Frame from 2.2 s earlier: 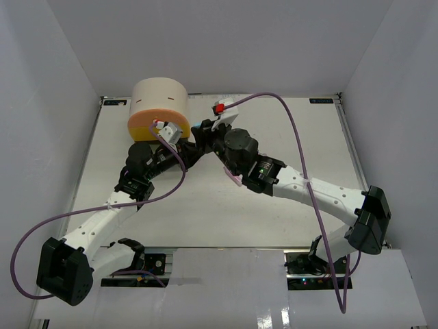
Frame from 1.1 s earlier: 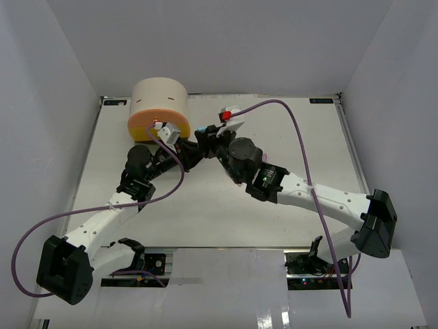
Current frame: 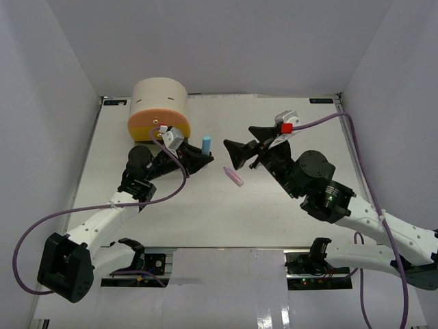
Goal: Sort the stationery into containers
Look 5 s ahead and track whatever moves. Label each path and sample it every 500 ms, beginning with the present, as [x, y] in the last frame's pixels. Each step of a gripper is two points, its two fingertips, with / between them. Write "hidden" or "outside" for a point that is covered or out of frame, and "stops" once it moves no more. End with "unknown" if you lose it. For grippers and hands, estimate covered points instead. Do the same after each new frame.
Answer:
blue highlighter: [206, 147] [209, 164] [209, 164] [209, 165] [209, 166] [210, 166] [211, 166] [212, 165] [212, 165] [212, 165] [211, 170]
robot's left gripper: [212, 154]/[214, 157] [215, 164]/[216, 167] [215, 166]/[216, 169] [216, 166]/[216, 169] [216, 165]/[217, 168] [217, 166]/[217, 169] [218, 165]/[218, 168] [219, 163]/[219, 166] [220, 163]/[220, 167] [220, 163]/[220, 166] [218, 170]/[218, 173]
robot's right gripper: [225, 139]/[248, 127] [204, 146]/[215, 130] [200, 148]/[206, 137] [199, 151]/[203, 142] [198, 152]/[200, 147] [198, 153]/[199, 149] [200, 153]/[201, 148] [201, 152]/[202, 147] [201, 154]/[202, 150] [201, 155]/[202, 150] [202, 161]/[203, 156]

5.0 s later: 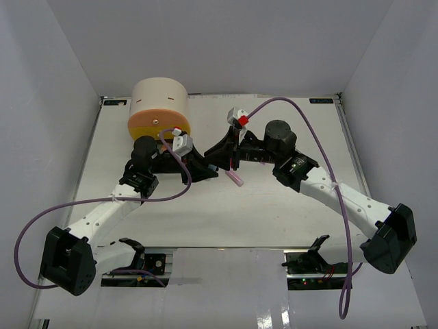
blue highlighter: [211, 169] [211, 170] [211, 167] [197, 156] hidden hidden hidden hidden hidden [164, 147] [164, 147]
robot's left gripper: [218, 169]/[218, 172] [218, 171]/[218, 174] [218, 170]/[218, 173] [205, 166]/[207, 169] [172, 146]/[174, 149] [163, 139]/[166, 144] [161, 132]/[171, 149] [151, 123]/[175, 132] [153, 150]/[175, 149] [155, 154]/[176, 154] [162, 156]/[181, 156]
robot's right gripper: [202, 160]/[204, 155] [202, 162]/[204, 157] [201, 164]/[206, 152] [211, 150]/[223, 133] [237, 166]/[253, 152] [240, 180]/[254, 167] [242, 185]/[257, 171] [237, 183]/[252, 171] [235, 188]/[245, 179] [236, 187]/[243, 179] [238, 185]/[242, 182]

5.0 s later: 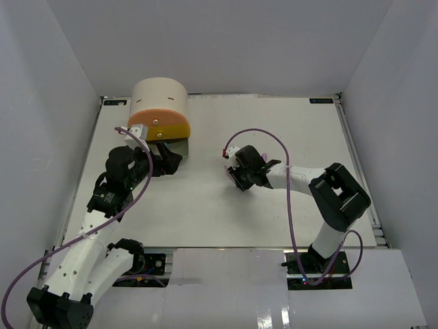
pink highlighter: [233, 175] [230, 169] [223, 152] [220, 147] [220, 147] [220, 147] [219, 150] [210, 153] [208, 162] stops
robot's left gripper: [161, 156]/[181, 156] [177, 161]/[192, 157] [207, 158]/[221, 157] [216, 148]/[224, 147] [221, 147]/[227, 147] [226, 148]/[228, 148] [224, 150]/[226, 150] [209, 150]/[211, 151] [213, 165]/[214, 167] stops
robot's right gripper: [238, 185]/[241, 182] [234, 181]/[238, 178] [220, 166]/[225, 163] [219, 163]/[224, 160] [219, 163]/[224, 161] [219, 163]/[224, 160] [222, 175]/[239, 168] [257, 168]/[278, 167] [260, 153]/[277, 155] [259, 155]/[270, 156] [260, 158]/[268, 159]

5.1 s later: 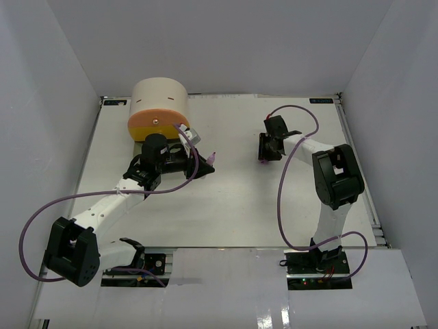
pink highlighter: [209, 165] [209, 165] [212, 162] [214, 157] [213, 157] [213, 158] [212, 158] [212, 157] [214, 153] [214, 154] [216, 163]
pink highlighter cap: [264, 159] [261, 156] [250, 141] [226, 127] [216, 133] [214, 138] [213, 142] [214, 142] [215, 141] [216, 142] [220, 151]
robot's left gripper: [213, 166]/[215, 169] [214, 167]/[215, 170] [217, 166]/[218, 168] [222, 153]/[223, 156] [221, 159]/[221, 162] [220, 157]/[221, 160] [220, 157]/[220, 160] [220, 157]/[220, 160] [221, 152]/[222, 155] [222, 153]/[223, 156] [223, 164]/[223, 167]
robot's right gripper: [260, 159]/[268, 159] [262, 158]/[266, 158] [250, 140]/[253, 139] [223, 124]/[226, 121] [212, 135]/[213, 131] [210, 139]/[211, 135] [209, 144]/[210, 140] [211, 144]/[212, 140] [210, 146]/[213, 138] [217, 161]/[225, 139] [217, 151]/[228, 127]

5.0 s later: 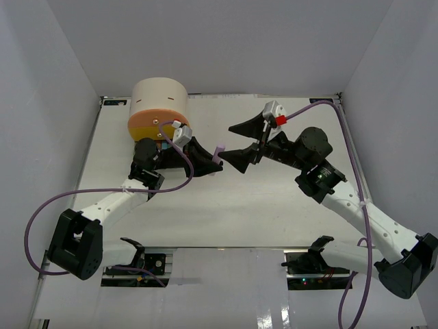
robot's right gripper: [218, 152]/[228, 129] [209, 147]/[216, 130] [208, 147]/[212, 137] [207, 149]/[209, 142] [206, 150]/[207, 146] [207, 152]/[208, 147] [208, 151]/[209, 147] [208, 150]/[209, 145] [209, 148]/[209, 143] stops

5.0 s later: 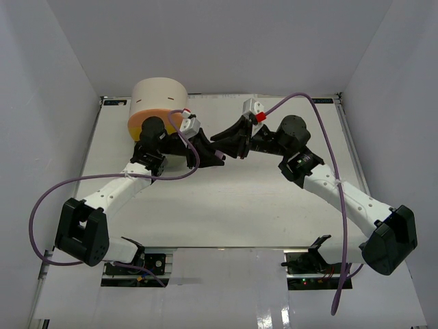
pink highlighter: [218, 157] [218, 156] [215, 154] [208, 156] hidden hidden hidden hidden hidden hidden hidden
grey-green drawer: [162, 153] [162, 153] [162, 153] [162, 153] [162, 153] [162, 153] [162, 153] [162, 153] [161, 152] [161, 150] [162, 143]
robot's left gripper: [226, 158]/[225, 161] [226, 156]/[226, 160] [223, 155]/[223, 158] [214, 156]/[215, 160] [181, 154]/[183, 157] [163, 140]/[168, 150] [156, 124]/[171, 140] [143, 171]/[161, 169] [154, 170]/[168, 169] [155, 155]/[166, 155] [158, 142]/[169, 142]
robot's right gripper: [208, 147]/[209, 142] [208, 145]/[209, 140] [207, 155]/[209, 144] [216, 168]/[223, 145] [234, 188]/[244, 168] [239, 197]/[249, 177] [240, 197]/[250, 178] [242, 199]/[253, 180] [244, 200]/[255, 181] stops

